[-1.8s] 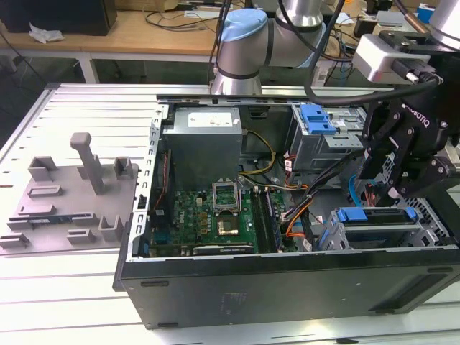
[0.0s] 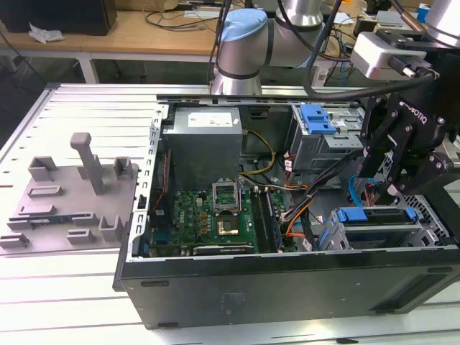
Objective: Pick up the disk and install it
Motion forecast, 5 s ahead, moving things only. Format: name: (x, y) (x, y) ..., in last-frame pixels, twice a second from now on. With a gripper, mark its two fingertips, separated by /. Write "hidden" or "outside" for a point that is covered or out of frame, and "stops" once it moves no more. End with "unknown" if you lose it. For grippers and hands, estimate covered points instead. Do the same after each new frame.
gripper: (367, 177)/(383, 200) (369, 175)/(385, 199) (371, 176)/(385, 199) (369, 174)/(381, 196) (369, 170)/(381, 191) (390, 169)/(404, 190) (387, 166)/(401, 185) (389, 169)/(402, 188) (388, 173)/(399, 189) (388, 175)/(398, 189) (389, 179)/(395, 187)

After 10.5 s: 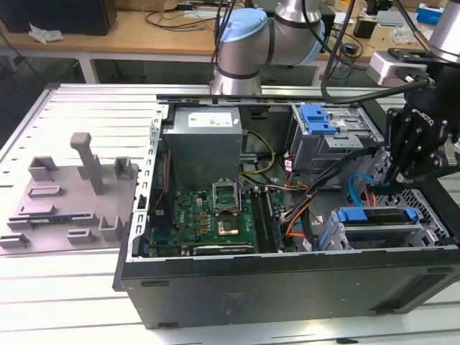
black SATA power connector: (389, 189) (392, 189) (395, 190) (397, 193) (398, 195) stops
gripper: (391, 185)/(393, 189) (392, 184)/(394, 188) (396, 185)/(398, 188) (399, 189)/(401, 192) (401, 191)/(403, 195) stops

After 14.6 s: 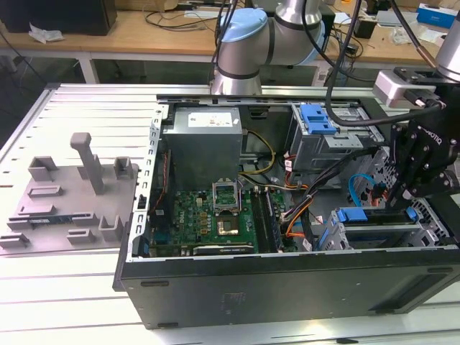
gripper: (397, 200)/(399, 204) (396, 201)/(399, 205) (396, 202)/(398, 206) (395, 204)/(397, 207) (394, 205)/(396, 208) (393, 205)/(396, 209) (393, 199)/(400, 210) (396, 191)/(404, 200) (405, 178)/(414, 187) (409, 175)/(412, 178) (410, 176)/(411, 176)

